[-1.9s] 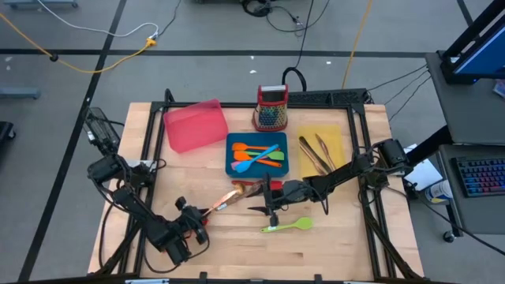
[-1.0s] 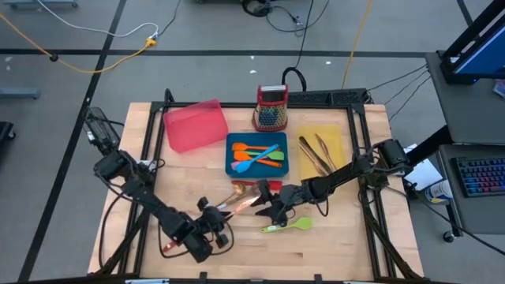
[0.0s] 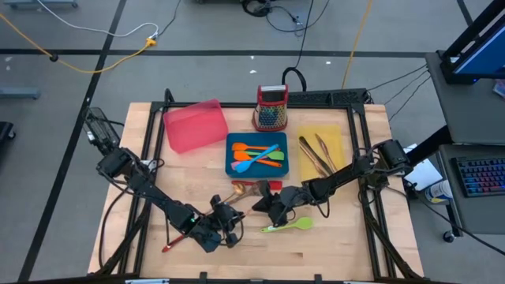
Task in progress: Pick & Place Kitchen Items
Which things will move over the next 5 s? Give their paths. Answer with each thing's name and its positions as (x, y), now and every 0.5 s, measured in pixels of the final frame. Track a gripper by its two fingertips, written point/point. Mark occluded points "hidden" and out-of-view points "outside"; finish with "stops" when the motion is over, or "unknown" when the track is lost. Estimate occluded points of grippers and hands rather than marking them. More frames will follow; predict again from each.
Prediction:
copper table knife: (249, 211) (250, 207) (256, 192) (272, 170) (295, 148) (309, 149) (322, 151) (316, 153) stops
robot's left gripper: (244, 215)/(245, 217) (251, 218)/(252, 220) (247, 209)/(248, 212) (247, 208)/(248, 211) (247, 208)/(247, 211) (247, 208)/(247, 211) (247, 207)/(248, 210) (248, 203)/(249, 206) (248, 202)/(249, 205) (248, 193)/(249, 196) (240, 181)/(243, 188)
robot's right gripper: (252, 207)/(252, 206) (253, 205)/(253, 204) (258, 198)/(258, 198) (277, 175)/(277, 175) (305, 154)/(305, 154) (322, 153)/(322, 153) (330, 158)/(330, 158) (319, 157)/(319, 157) (316, 157)/(320, 154) (297, 154)/(302, 147) (287, 170)/(289, 162)

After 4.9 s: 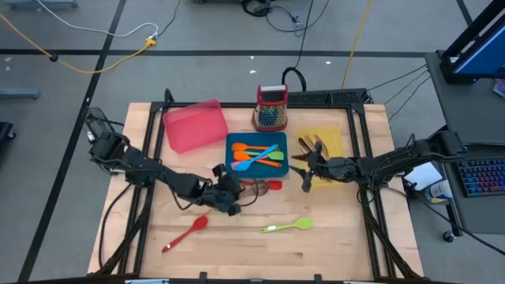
dark wooden spoon: (242, 196) (242, 196) (242, 196) (242, 196) (242, 196) (241, 194) (231, 175) (221, 156) (210, 142) (198, 129) (194, 129)
robot's left gripper: (243, 182)/(245, 189) (235, 192)/(236, 198) (237, 195)/(239, 200) (236, 196)/(238, 201) (237, 198)/(238, 202) (238, 199)/(238, 201) (232, 184)/(233, 186) (215, 159)/(216, 161) (205, 144)/(206, 146) (193, 130)/(194, 132) (191, 130)/(192, 131)
robot's right gripper: (288, 164)/(291, 156) (288, 183)/(288, 175) (291, 189)/(291, 181) stops

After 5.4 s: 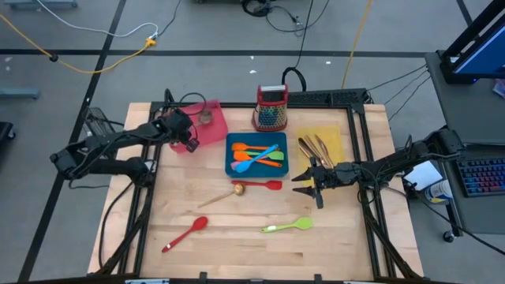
robot's left gripper: (189, 132)/(190, 133) (189, 131)/(192, 133) (190, 129)/(193, 131) (201, 123)/(203, 126) (222, 124)/(224, 127) (230, 145)/(230, 149) (232, 156)/(232, 160) (232, 161)/(232, 165) (232, 175)/(231, 179) (230, 180)/(230, 184) (222, 187)/(223, 191)

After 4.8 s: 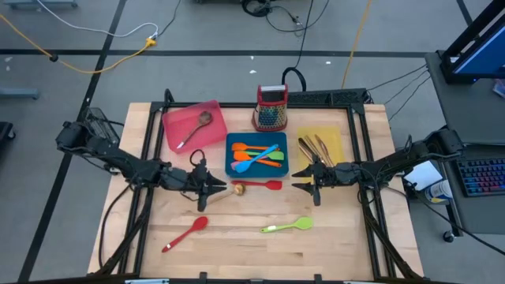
gold metal spoon: (223, 196) (223, 196) (223, 196) (223, 196) (225, 197) (226, 196) (225, 184) (217, 158) (208, 138) (202, 133) (201, 134)
robot's left gripper: (227, 184)/(227, 188) (219, 188)/(219, 192) (225, 193)/(226, 197) (223, 194)/(225, 198) (224, 197)/(224, 197) (228, 197)/(228, 197) (227, 186)/(227, 187) (219, 157)/(219, 158) (209, 135)/(209, 136) (199, 130)/(200, 131) (200, 132)/(201, 133)

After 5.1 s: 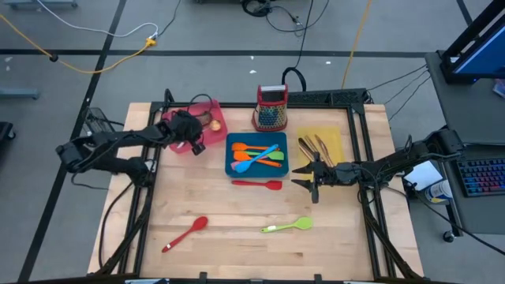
robot's left gripper: (202, 133)/(202, 133) (202, 131)/(202, 132) (201, 130)/(202, 132) (202, 126)/(204, 128) (205, 123)/(207, 125) (211, 133)/(213, 136) (218, 154)/(219, 157) (218, 169)/(219, 172) (216, 179)/(217, 182) (224, 196)/(224, 200) (213, 207)/(214, 211)

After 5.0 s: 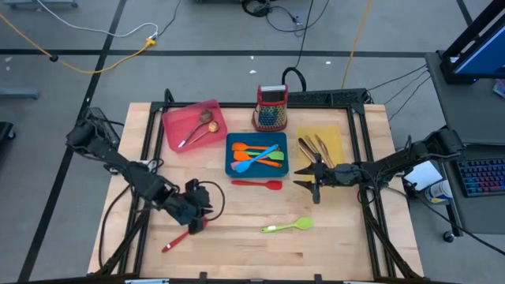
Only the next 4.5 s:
red silicone spoon: (186, 234) (186, 234) (186, 234) (190, 229) (195, 222) (205, 205) (209, 193) (206, 178) (200, 152) (194, 134)
robot's left gripper: (213, 207)/(214, 211) (200, 214)/(201, 222) (187, 229)/(191, 237) (188, 229)/(189, 232) (201, 218)/(201, 220) (209, 202)/(210, 204) (213, 190)/(214, 192) (214, 174)/(215, 176) (206, 147)/(207, 149) (195, 125)/(197, 127)

